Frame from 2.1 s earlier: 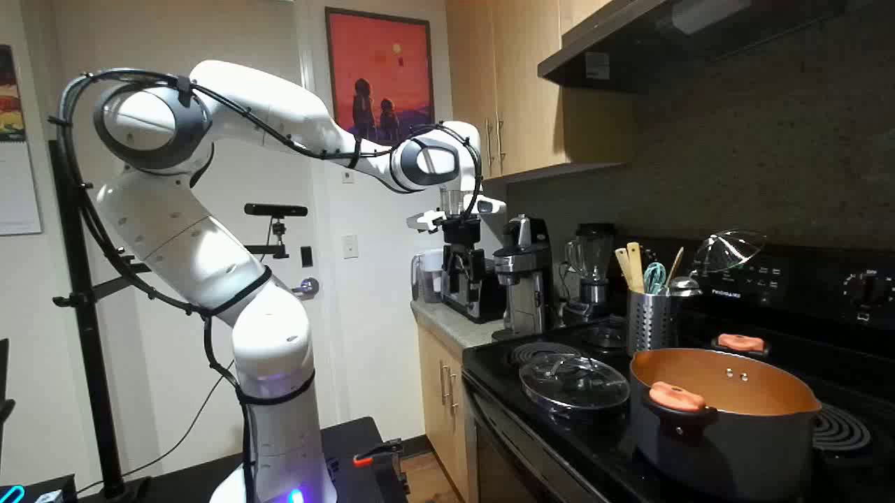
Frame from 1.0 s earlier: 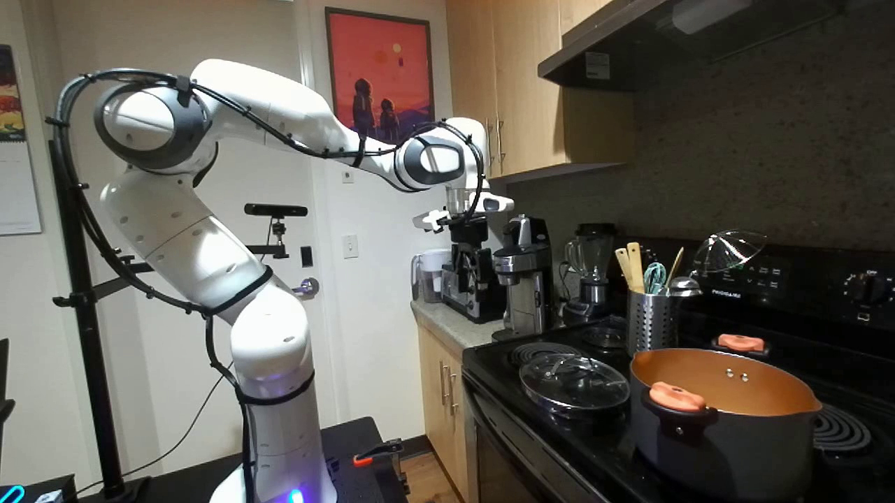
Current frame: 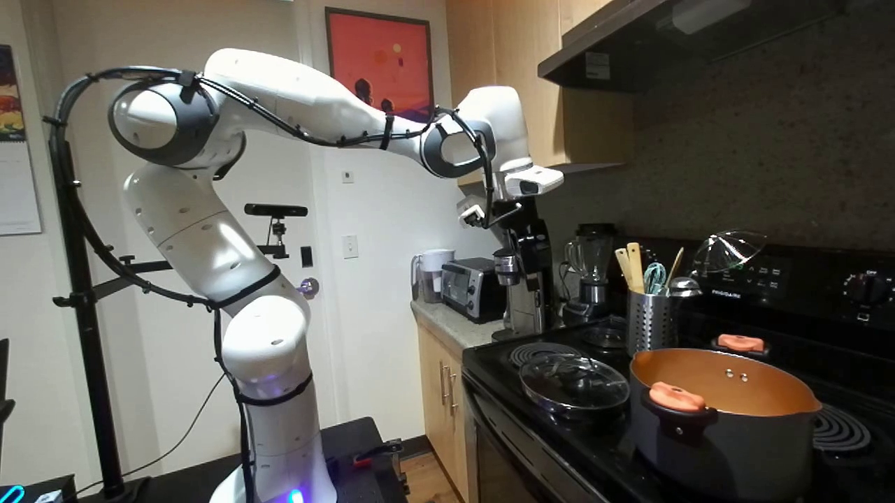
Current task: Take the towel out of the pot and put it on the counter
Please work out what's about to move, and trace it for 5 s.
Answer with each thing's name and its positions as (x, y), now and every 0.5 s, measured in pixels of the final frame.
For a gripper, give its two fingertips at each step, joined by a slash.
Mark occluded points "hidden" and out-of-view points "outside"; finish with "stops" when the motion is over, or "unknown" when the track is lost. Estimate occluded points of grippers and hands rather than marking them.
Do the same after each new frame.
gripper: (535, 288)/(524, 271) (538, 286)/(528, 269) (563, 271)/(553, 252) (611, 273)/(608, 253) (625, 270)/(624, 250) (645, 282)/(647, 261) (684, 327)/(695, 305) (702, 359)/(718, 334) (702, 378)/(722, 352) (702, 383)/(722, 357) (715, 401)/(732, 376)

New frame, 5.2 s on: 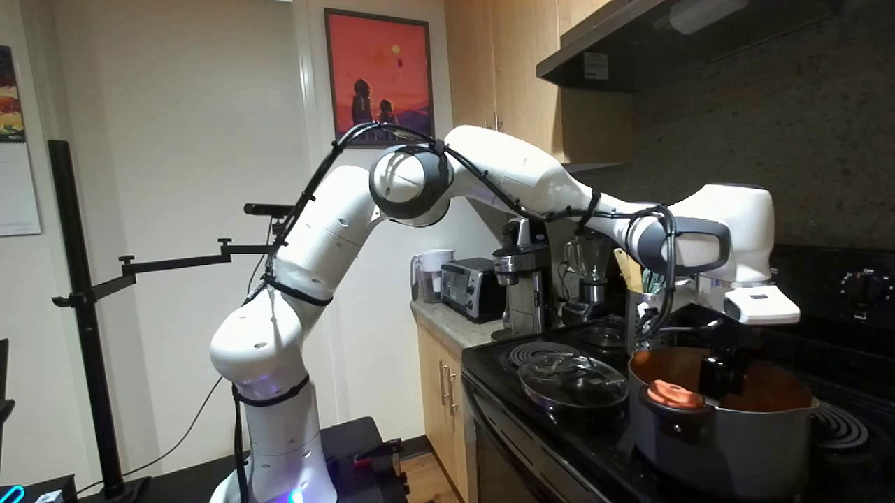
white towel with dark trim: hidden hidden hidden hidden (731, 412) (739, 392) (762, 364) (807, 345) (850, 373) (869, 425) hidden
gripper: (717, 416)/(734, 391) (715, 461)/(732, 438) (728, 463)/(736, 451) (735, 452)/(737, 448) (742, 412)/(745, 408) (754, 374)/(757, 370) (783, 342)/(785, 337) (839, 294)/(841, 289) outside outside outside

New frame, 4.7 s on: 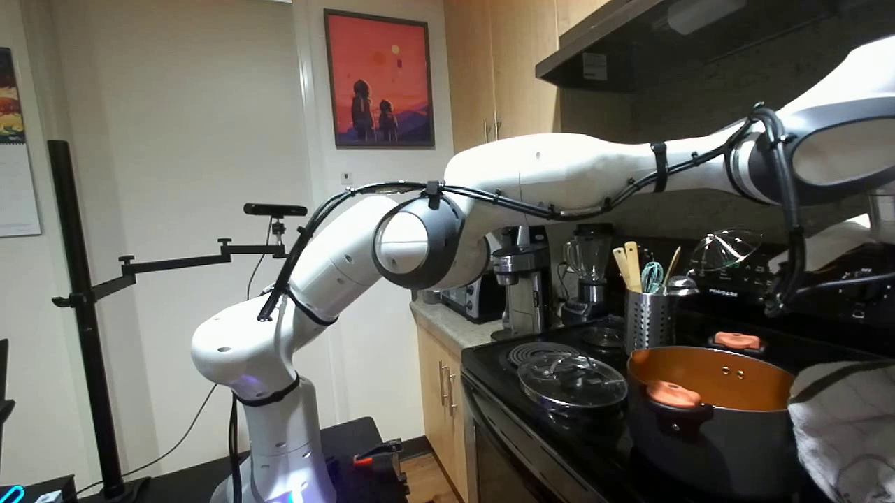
gripper: outside outside outside outside outside outside (837, 275)/(878, 246) (794, 270)/(810, 249) (787, 256)/(782, 243) (783, 250)/(761, 242) (770, 253)/(731, 252)

